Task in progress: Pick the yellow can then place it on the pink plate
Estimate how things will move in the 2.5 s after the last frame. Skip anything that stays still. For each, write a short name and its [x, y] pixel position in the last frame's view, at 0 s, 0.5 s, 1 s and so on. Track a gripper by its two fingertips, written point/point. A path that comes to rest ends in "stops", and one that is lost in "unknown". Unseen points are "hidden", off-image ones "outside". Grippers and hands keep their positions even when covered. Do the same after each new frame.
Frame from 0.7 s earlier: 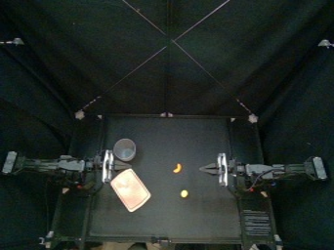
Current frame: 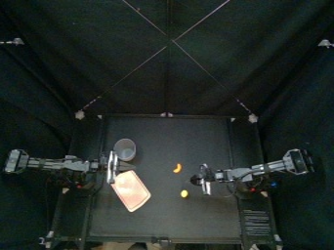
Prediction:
right gripper: [190, 181]/[190, 179] [185, 187]/[185, 177] [183, 194]/[183, 182] [181, 199]/[181, 188] [181, 198]/[181, 190] [182, 197]/[182, 191]

